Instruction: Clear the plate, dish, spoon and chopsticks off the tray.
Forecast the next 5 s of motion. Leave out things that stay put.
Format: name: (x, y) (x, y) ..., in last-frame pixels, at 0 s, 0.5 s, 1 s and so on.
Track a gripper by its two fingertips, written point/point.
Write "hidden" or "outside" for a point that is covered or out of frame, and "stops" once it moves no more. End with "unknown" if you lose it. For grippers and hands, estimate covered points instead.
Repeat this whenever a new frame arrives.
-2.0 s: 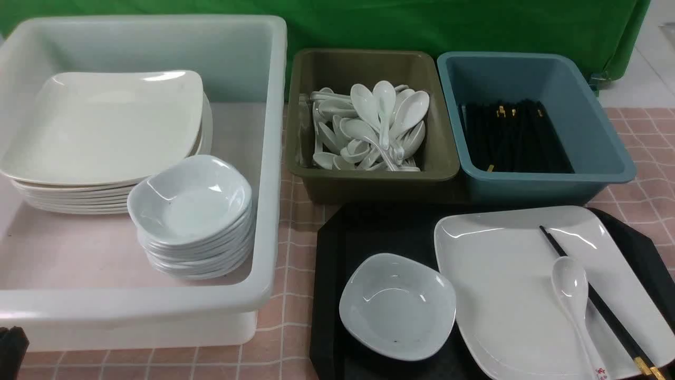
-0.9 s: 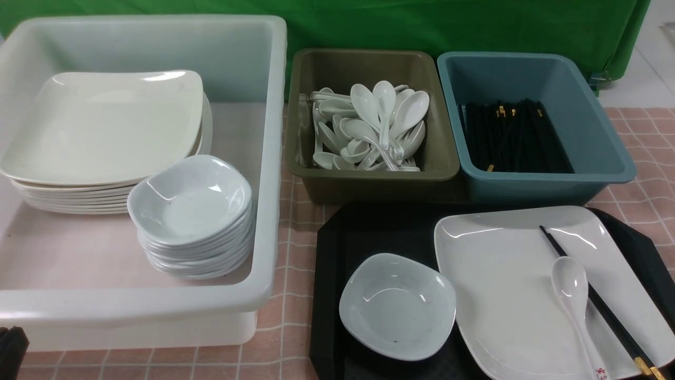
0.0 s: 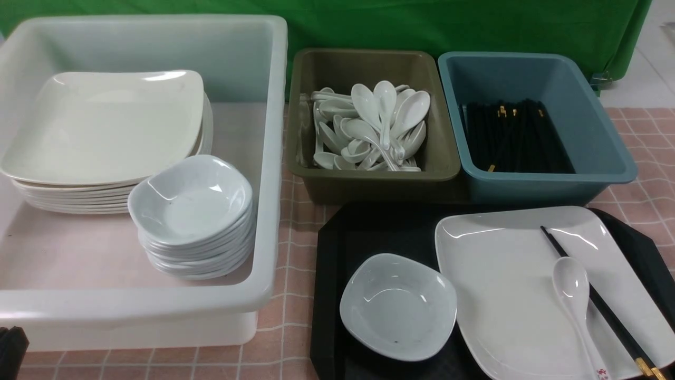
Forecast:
black chopsticks with gold bands: (603, 304) (603, 304) (603, 304) (603, 304) (601, 305) (597, 178) (594, 51) (536, 123) (520, 137) stops
white spoon with red tip: (578, 313) (578, 313) (578, 313) (578, 313) (579, 316) (571, 316) (562, 317) (564, 316) (564, 316) (563, 311) (569, 282)
robot's right gripper: outside outside (628, 319)/(670, 316) (607, 343)/(642, 333) (619, 350)/(639, 342) (650, 268)/(666, 263) (577, 48)/(592, 49) (527, 107)/(557, 108) (618, 193)/(621, 193) (549, 347)/(588, 336) (570, 334)/(582, 330)

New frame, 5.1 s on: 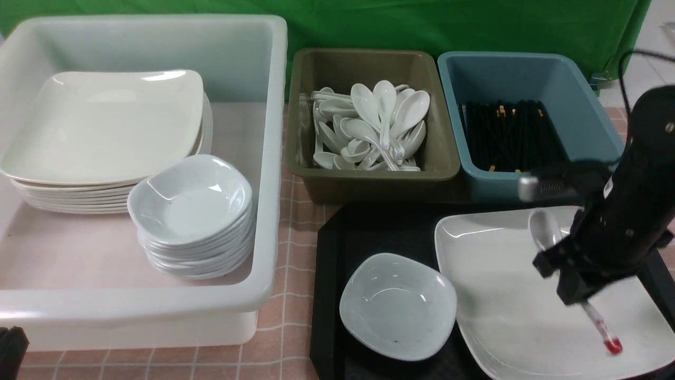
white spoon with red tip: (571, 277) (459, 57) (432, 70) (406, 82) (390, 90) stops
robot's left gripper: (11, 338)/(14, 338) (11, 338)/(14, 338) (11, 338)/(14, 338) (11, 338)/(14, 338) (3, 337)/(7, 337) outside (32, 113)/(35, 113) (366, 216)/(370, 216) (390, 243)/(413, 263) (366, 242)/(385, 267) (372, 260)/(390, 284)
robot's right gripper: (568, 308)/(580, 305) (442, 72)/(453, 71) (376, 90)/(413, 87) (497, 26)/(499, 26) outside outside outside outside outside stops

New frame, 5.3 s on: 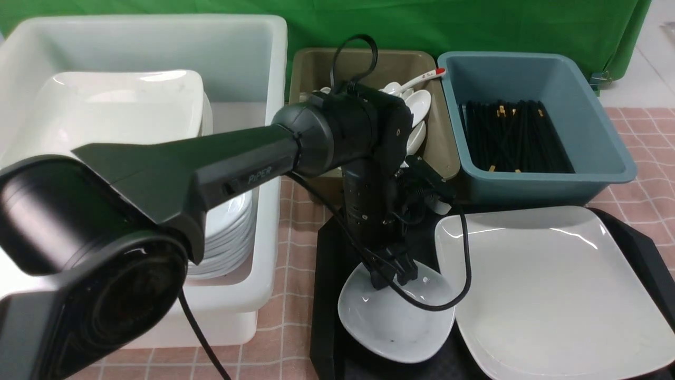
small white dish: (397, 309) (431, 216) (326, 72) (247, 130) (169, 189) (178, 192) (187, 195) stops
large white square plate: (550, 293) (552, 292) (552, 292) (552, 292) (552, 292) (552, 292) (552, 292) (547, 292) (538, 291) (506, 289) (499, 288)
robot's left gripper: (375, 270)/(385, 283) (409, 178)/(410, 179) (283, 40)/(285, 41) (93, 172)/(95, 171) (116, 183)/(124, 180) (85, 186)/(125, 172) (73, 119)/(74, 119) (79, 105)/(79, 105) (83, 103)/(83, 103) stops
robot's right gripper: outside outside outside outside outside outside outside (664, 367)/outside (633, 351)/(674, 370) (592, 351)/(633, 361) (584, 330)/(622, 341)

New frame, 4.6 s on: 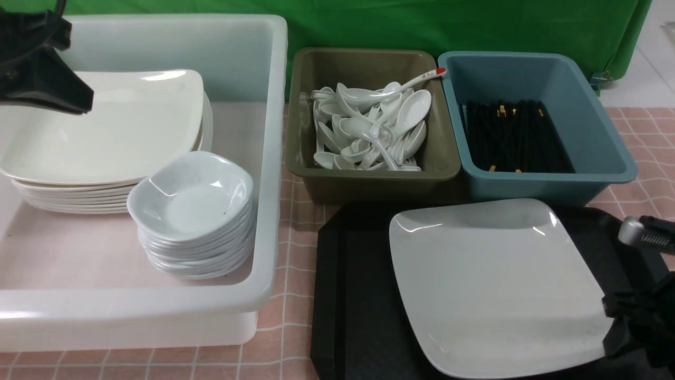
large white square plate: (499, 288) (499, 288) (514, 290) (529, 292) (544, 165) (361, 57) (205, 29) (69, 19) (72, 42) (80, 70) (88, 97)
robot's left gripper: (83, 103)/(83, 103) (83, 103)/(84, 102) (83, 103)/(84, 102) (84, 102)/(85, 102) (84, 81)/(85, 81) outside outside outside outside outside outside
robot's right gripper: (612, 347)/(655, 355) (577, 329)/(614, 339) (576, 328)/(597, 335) (645, 327)/(652, 330) outside (536, 48)/(540, 53) (207, 11)/(213, 16) (164, 63)/(168, 68) (167, 80)/(171, 84) (169, 103)/(177, 112) (167, 100)/(182, 116)

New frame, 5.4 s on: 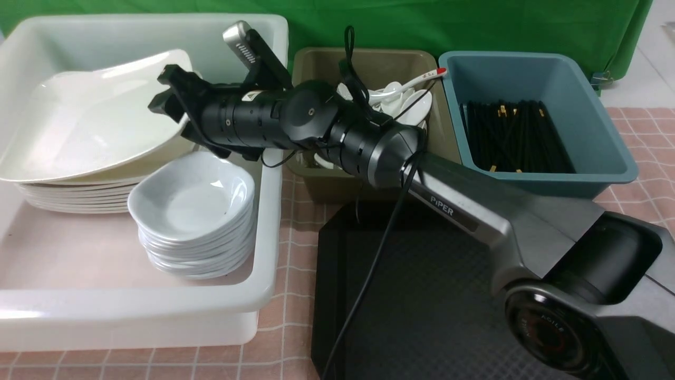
robot's left gripper: outside outside outside outside outside outside outside outside outside (132, 68)/(132, 68) (164, 147)/(164, 147)
robot's right gripper: (157, 100)/(188, 127) (178, 15)/(222, 44) outside outside outside outside outside outside outside outside outside

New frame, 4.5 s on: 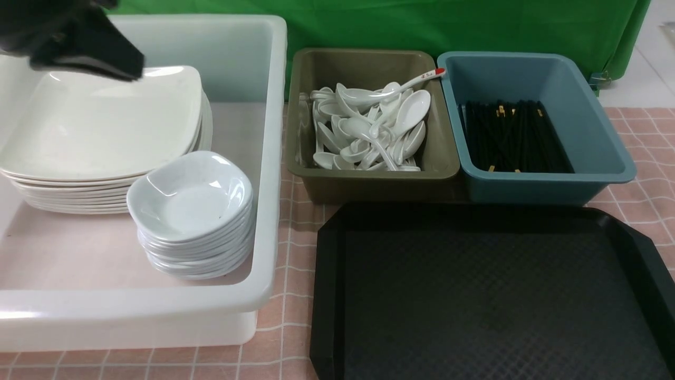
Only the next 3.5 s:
robot's left gripper: (132, 68)/(132, 68) (164, 147)/(164, 147) (19, 316)/(19, 316) outside outside outside (7, 335)/(7, 335) (7, 335)/(7, 335)

